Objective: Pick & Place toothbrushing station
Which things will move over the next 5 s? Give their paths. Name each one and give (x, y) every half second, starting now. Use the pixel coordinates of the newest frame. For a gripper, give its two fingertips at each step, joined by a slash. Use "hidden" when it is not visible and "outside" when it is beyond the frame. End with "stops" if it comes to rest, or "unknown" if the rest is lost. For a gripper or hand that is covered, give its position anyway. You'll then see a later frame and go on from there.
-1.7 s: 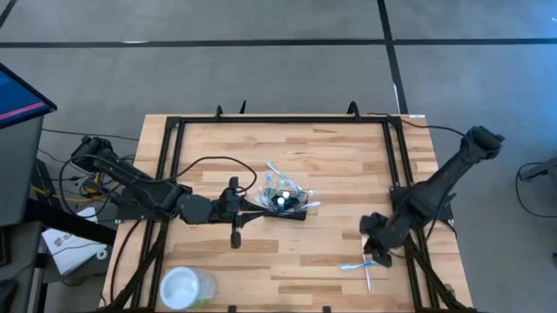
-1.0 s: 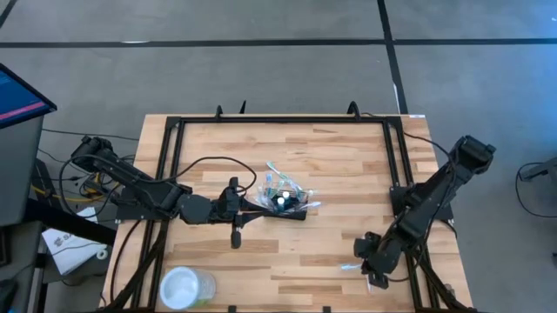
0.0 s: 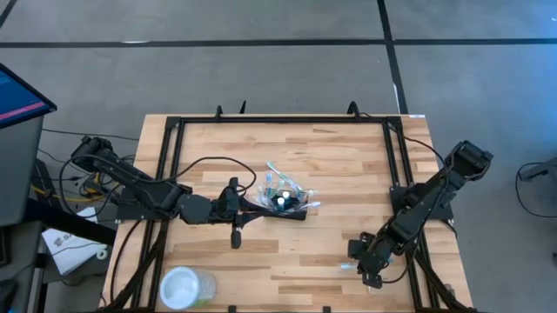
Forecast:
blue and white toothbrush: (367, 264) (368, 264) (368, 264) (368, 265) (369, 265) (369, 265) (369, 265) (369, 265) (369, 265) (365, 263) (354, 256)
robot's right gripper: (359, 273)/(359, 270) (357, 273)/(357, 267) (358, 277)/(358, 270) (359, 281)/(359, 275) (359, 270)/(359, 263) (355, 265)/(355, 258) (354, 265)/(354, 258) (353, 264)/(353, 258) (351, 265)/(352, 258) (349, 263)/(349, 262) (336, 262)/(336, 262)

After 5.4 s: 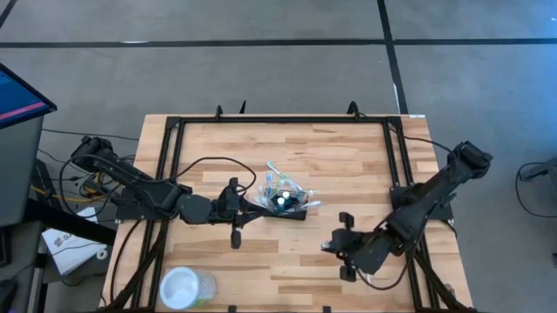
blue and white toothbrush: (342, 250) (322, 232) (310, 216) (304, 206) (302, 203) (301, 203) (300, 202) (297, 204) stops
robot's right gripper: (323, 249)/(323, 249) (305, 231)/(305, 230) (293, 212)/(293, 211) (289, 203)/(289, 203) (292, 198)/(292, 197) (298, 195)/(298, 194) (298, 194)/(298, 193) (290, 202)/(290, 200) (290, 208)/(290, 205) (291, 209)/(291, 204) (303, 207)/(304, 201)

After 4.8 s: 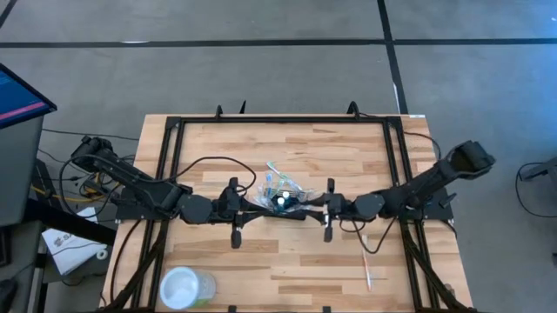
orange and white toothbrush: (366, 263) (366, 263) (366, 263) (366, 263) (366, 263) (366, 263) (366, 263) (366, 263) (364, 265) (361, 267) (351, 255)
robot's right gripper: (299, 210)/(300, 205) (303, 201)/(304, 196) (317, 207)/(317, 202) (336, 227)/(336, 223) (355, 237)/(357, 234) (370, 236)/(373, 234) (370, 237)/(374, 234) (365, 241)/(372, 235) (361, 245)/(365, 242) (357, 245)/(357, 245) (342, 235)/(342, 235)

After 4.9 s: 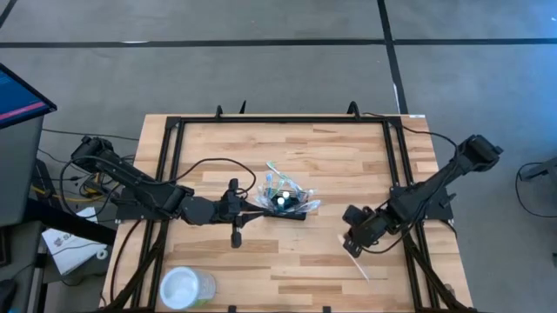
orange and white toothbrush: (353, 258) (343, 240) (329, 224) (318, 214) (309, 208) (315, 222) (319, 229) stops
robot's right gripper: (345, 238)/(345, 238) (335, 222)/(335, 222) (331, 210)/(331, 210) (329, 207)/(329, 207) (330, 200)/(330, 200) (328, 194)/(328, 194) (326, 225)/(326, 225) (324, 230)/(324, 230) (321, 231)/(321, 231) (320, 229)/(320, 229) (318, 235)/(318, 230)

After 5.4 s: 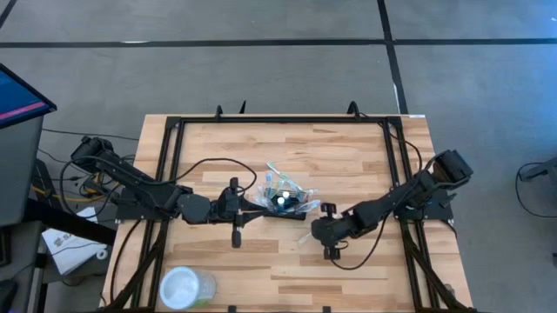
orange and white toothbrush: (319, 229) (319, 229) (319, 229) (319, 229) (319, 229) (319, 230) (320, 233) (321, 237) (319, 242) (309, 243) (305, 233)
robot's right gripper: (316, 237)/(316, 231) (315, 234)/(314, 228) (315, 235)/(314, 229) (315, 235)/(314, 228) (315, 239)/(314, 228) (314, 239)/(313, 229) (313, 238)/(312, 232) (313, 241)/(313, 241) (308, 246)/(308, 246) (301, 244)/(301, 244) (304, 229)/(304, 229)

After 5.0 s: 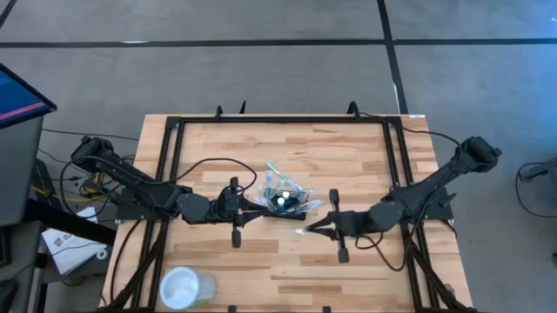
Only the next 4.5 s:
orange and white toothbrush: (305, 233) (304, 212) (302, 202) (301, 194) (301, 193) (297, 197) stops
robot's left gripper: (268, 209)/(268, 211) (268, 209)/(268, 211) (268, 209)/(268, 211) (268, 209)/(268, 211) (268, 209)/(268, 211) (268, 209)/(268, 211) (268, 209)/(268, 211) (268, 209)/(268, 211) (269, 202)/(269, 204) (273, 195)/(273, 197)
robot's right gripper: (304, 229)/(304, 229) (306, 210)/(306, 210) (303, 196)/(303, 196) (307, 190)/(307, 190) (307, 188)/(307, 188) (300, 193)/(300, 193) (295, 195)/(295, 195) (294, 198)/(294, 198) (294, 199)/(294, 199) (298, 199)/(298, 199)

